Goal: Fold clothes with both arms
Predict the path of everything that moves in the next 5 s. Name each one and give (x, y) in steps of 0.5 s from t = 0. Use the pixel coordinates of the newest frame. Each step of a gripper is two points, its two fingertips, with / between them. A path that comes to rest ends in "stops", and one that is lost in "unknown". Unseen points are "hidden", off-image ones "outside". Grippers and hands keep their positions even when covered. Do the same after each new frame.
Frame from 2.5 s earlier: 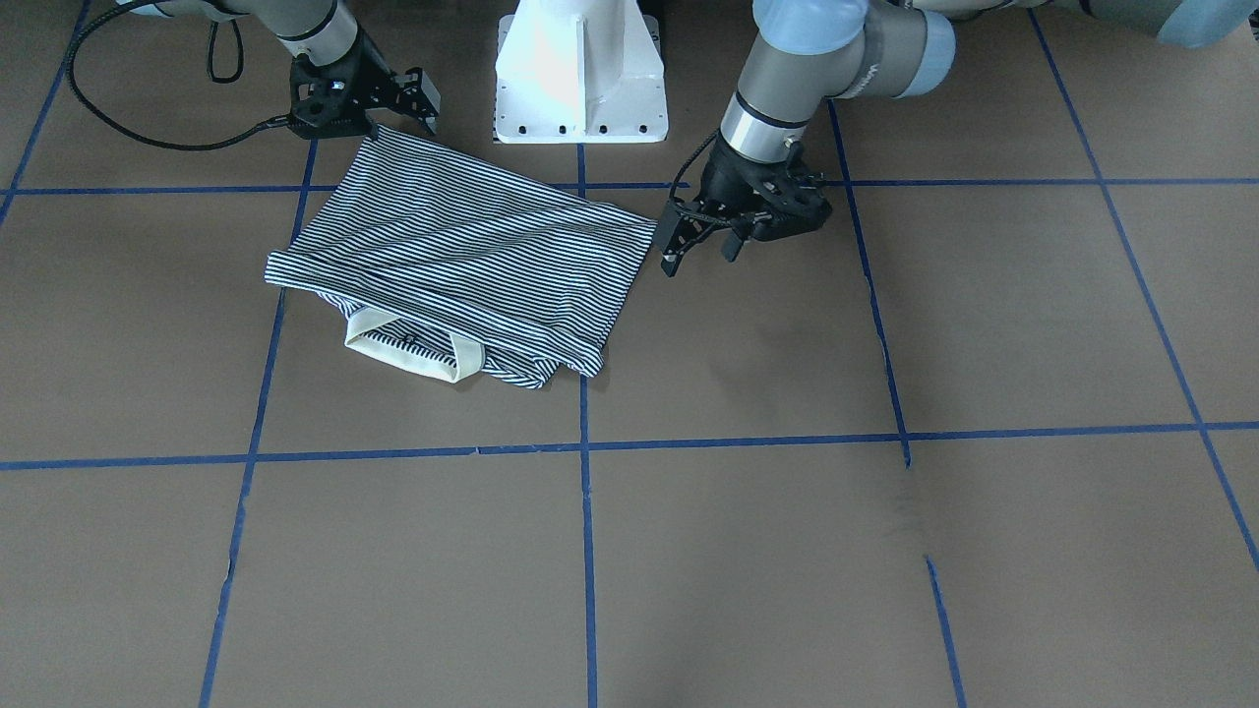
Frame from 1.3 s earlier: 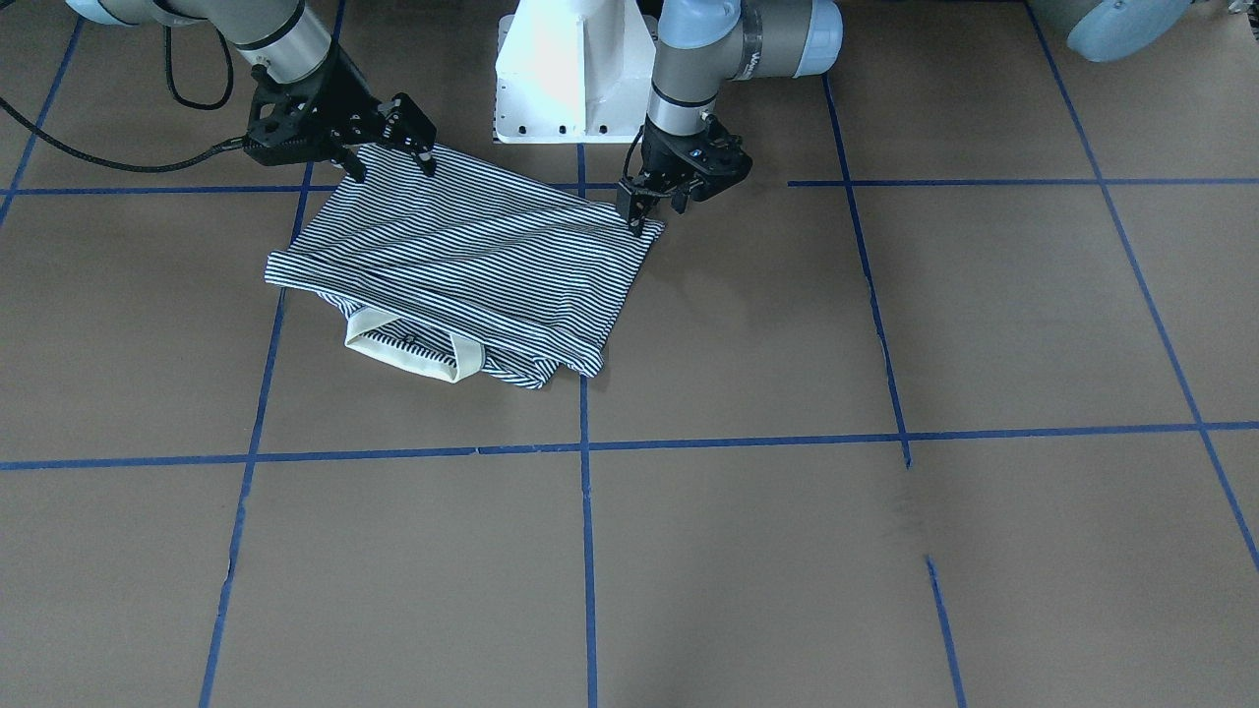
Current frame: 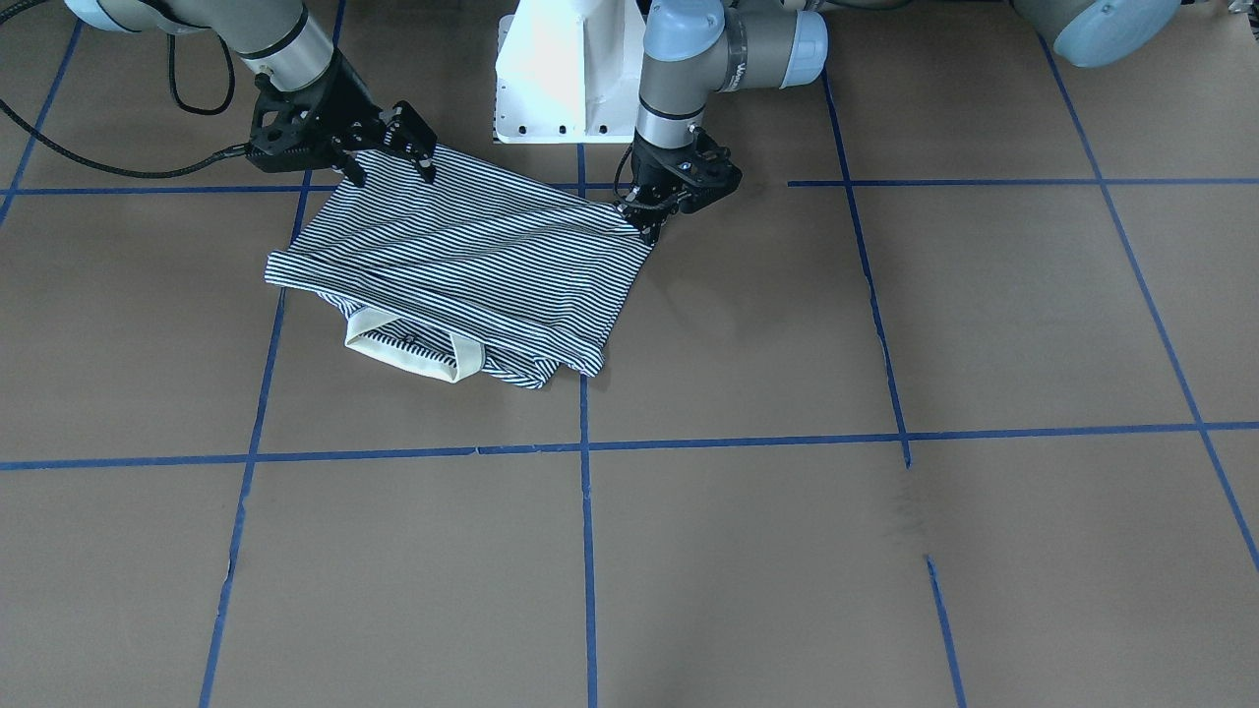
striped shirt with white collar: (468, 260) (485, 268) (530, 304) (585, 354) (606, 392) stops
robot's left gripper: (652, 241)/(644, 245) (662, 251)/(660, 252) (723, 341)/(722, 342) (722, 485)/(720, 486) (710, 550)/(708, 551) (736, 555)/(691, 568) (787, 513)/(714, 527) (853, 418)/(775, 425) (860, 403)/(783, 410) stops
robot's right gripper: (432, 179)/(368, 184) (431, 179)/(367, 184) (433, 180)/(369, 185) (435, 185)/(371, 190) (441, 194)/(377, 199) (457, 205)/(393, 211) (500, 223)/(430, 233) (552, 261)/(483, 269) (563, 278)/(496, 281) (551, 268)/(487, 269) (550, 265)/(486, 266)

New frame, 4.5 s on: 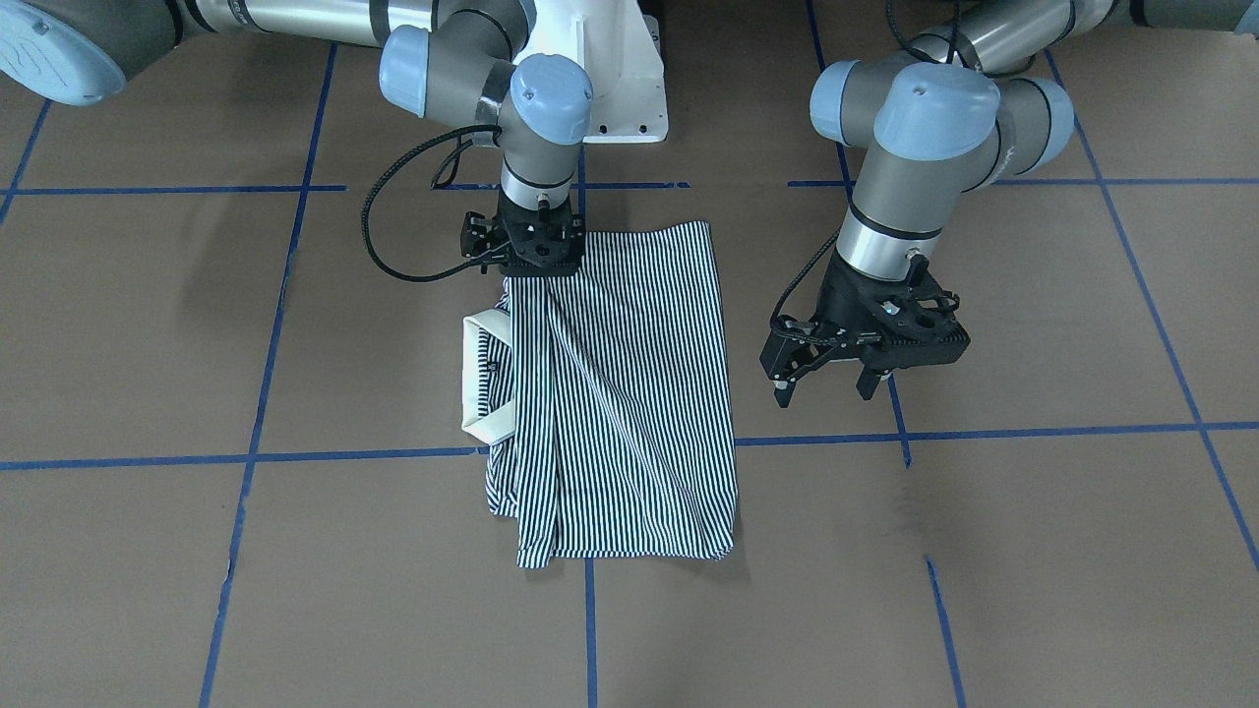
robot's right gripper: (551, 269)/(487, 270) (550, 265)/(486, 266) (543, 266)/(479, 266) (530, 270)/(466, 267) (490, 285)/(424, 279) (402, 295)/(330, 290) (482, 350)/(408, 358) (548, 394)/(477, 408) (531, 396)/(462, 410) (515, 399)/(446, 412) (468, 413)/(395, 426)

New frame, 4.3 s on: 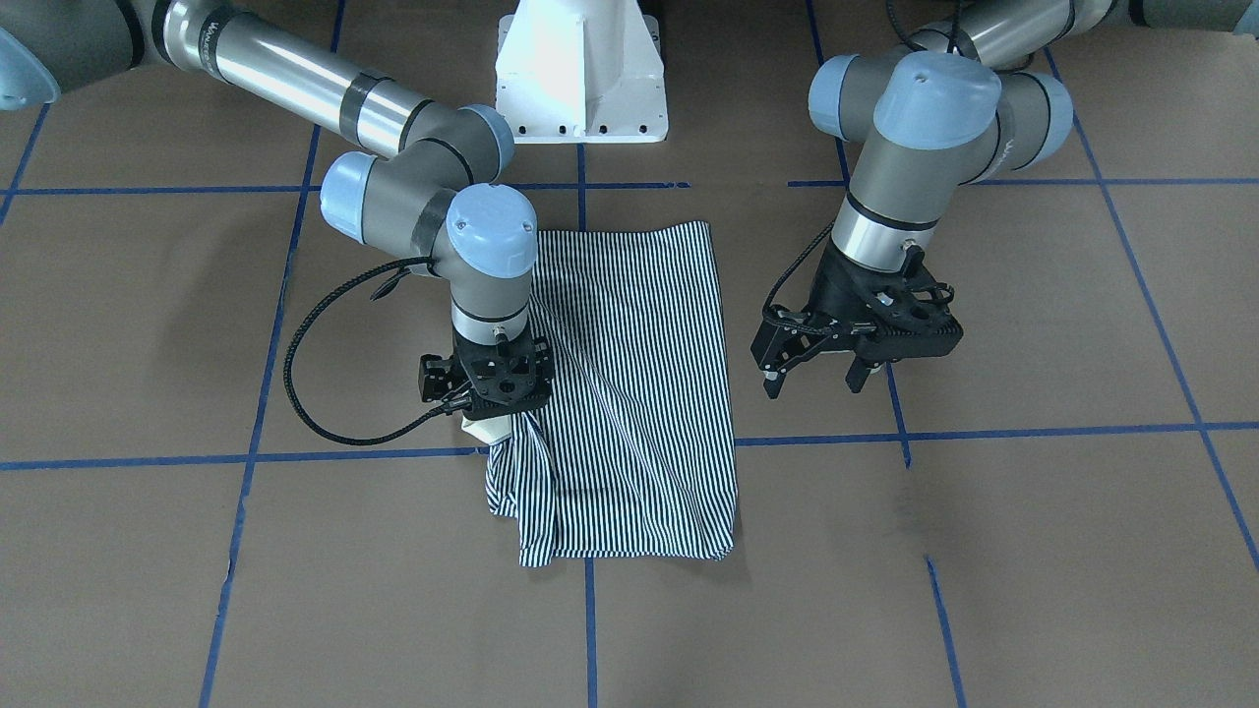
robot's left gripper: (848, 390)/(772, 394) (847, 390)/(771, 394) (843, 389)/(767, 393) (831, 369)/(759, 374) (745, 265)/(693, 287) (707, 226)/(663, 253) (714, 227)/(672, 255) (718, 233)/(682, 258) stops
robot's right gripper: (521, 397)/(452, 410) (494, 407)/(423, 420) (399, 426)/(321, 440) (415, 418)/(334, 437) (465, 347)/(386, 367) (491, 320)/(413, 337) stops

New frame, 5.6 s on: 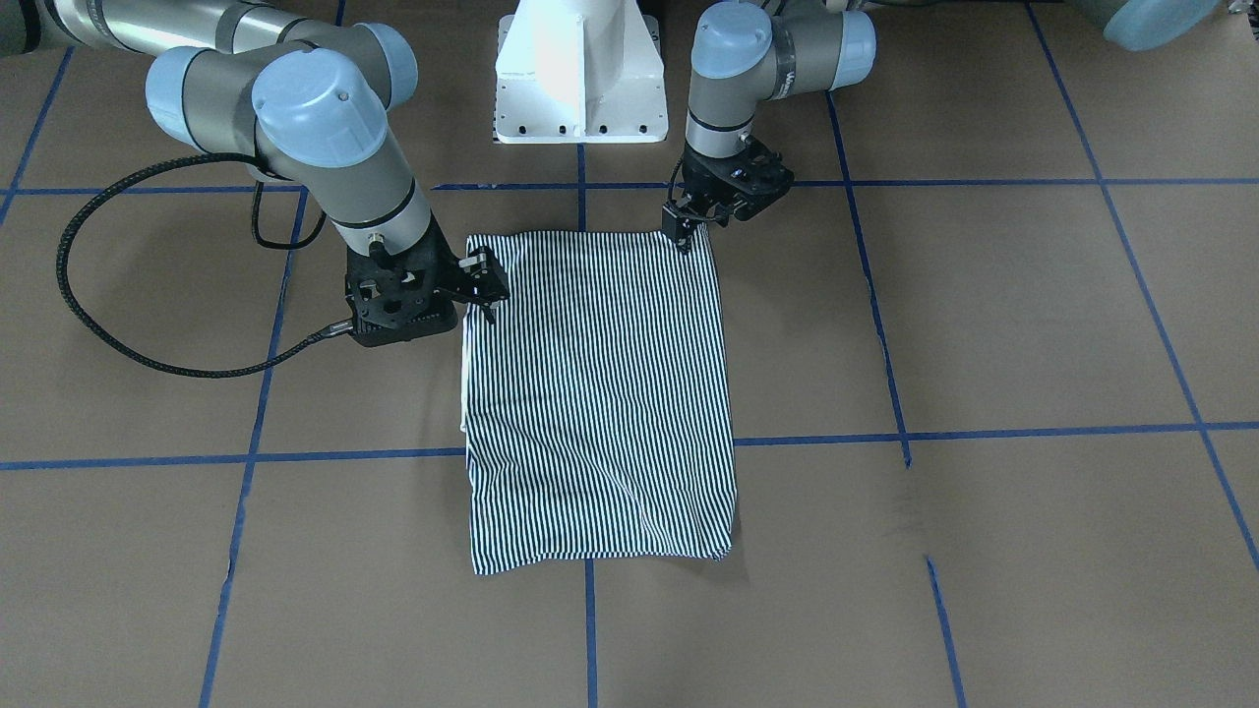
robot's left gripper: (719, 227)/(683, 252) (710, 233)/(687, 248) (697, 237)/(696, 238) (701, 222)/(699, 223) stops
robot's right gripper: (490, 319)/(413, 335) (490, 318)/(413, 335) (490, 318)/(414, 334) (519, 277)/(447, 279) (555, 236)/(497, 214) (559, 243)/(513, 211) (550, 255)/(505, 222) (549, 257)/(504, 223) (553, 258)/(509, 224) stops

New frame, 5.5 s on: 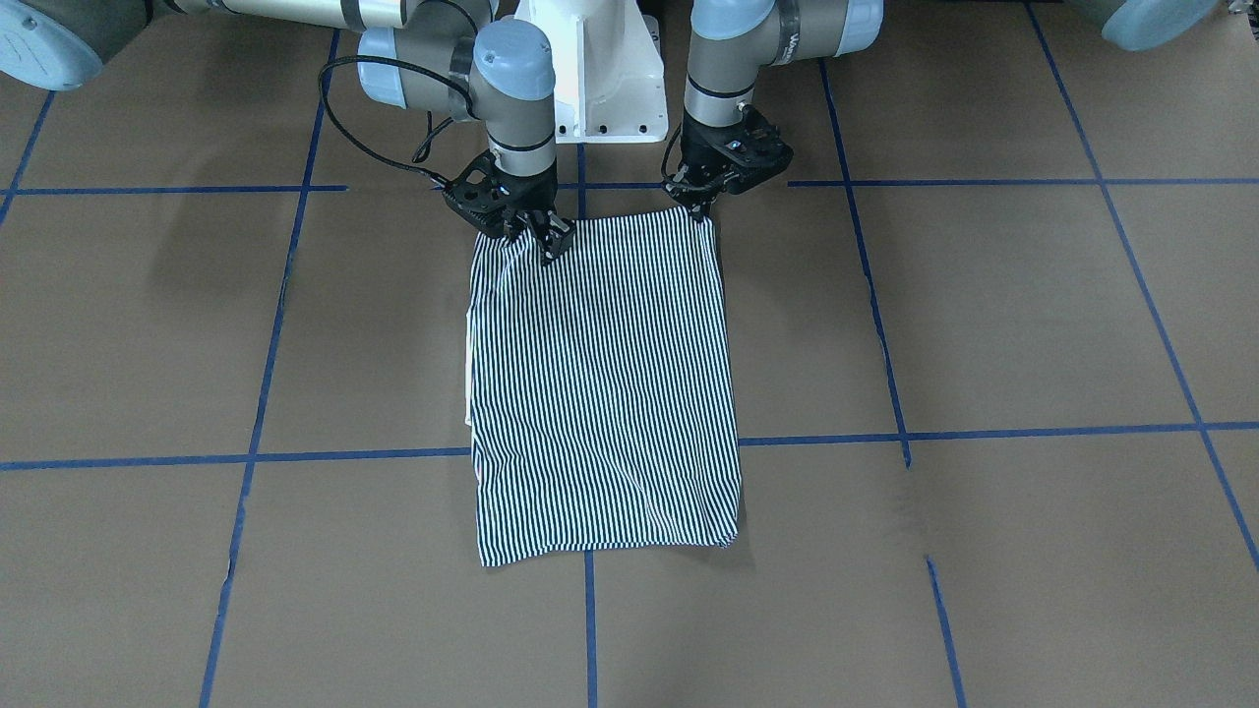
striped shirt with white collar: (602, 387) (602, 387) (602, 387) (603, 383) (601, 349) (599, 314) (601, 327) (604, 341) (607, 362) (610, 383) (611, 394)
robot's left gripper: (699, 220)/(698, 221) (699, 220)/(698, 221) (699, 221)/(697, 222) (696, 220)/(695, 220) (685, 197)/(683, 197) (673, 133)/(671, 134) (682, 151)/(680, 152) (710, 228)/(709, 228) (725, 292)/(724, 293) (735, 328)/(733, 329) (829, 433)/(797, 447)
robot's right gripper: (549, 263)/(518, 240) (547, 261)/(521, 242) (546, 256)/(537, 249) (549, 247)/(546, 245) (542, 213)/(539, 211) (536, 174)/(532, 173) (529, 204)/(525, 202) (546, 270)/(542, 269) (557, 362)/(553, 361) (569, 416)/(564, 415) (581, 484)/(535, 475)

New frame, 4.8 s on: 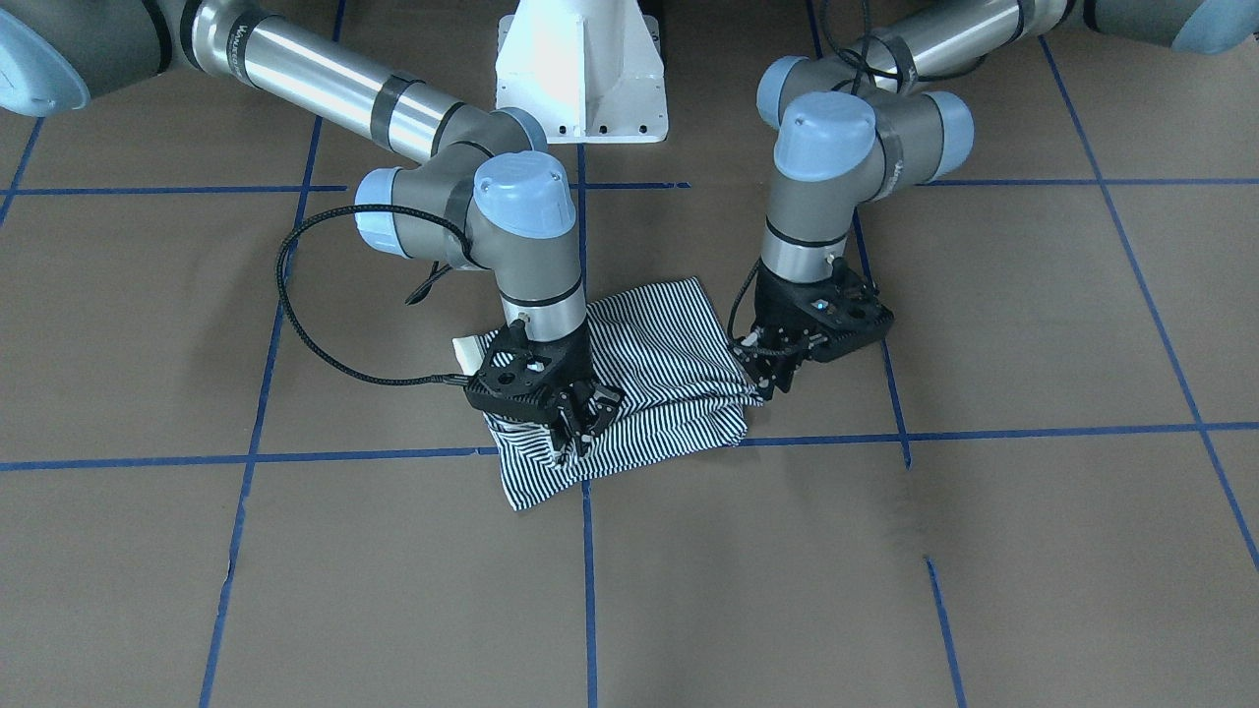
robot's left gripper: (779, 389)/(764, 395) (852, 435)/(794, 457) (901, 414)/(829, 428) (1146, 397)/(1056, 396) outside outside outside outside stops
robot's right gripper: (581, 451)/(564, 447) (576, 496)/(504, 486) (507, 496)/(424, 492) (233, 443)/(130, 456) outside outside outside outside stops

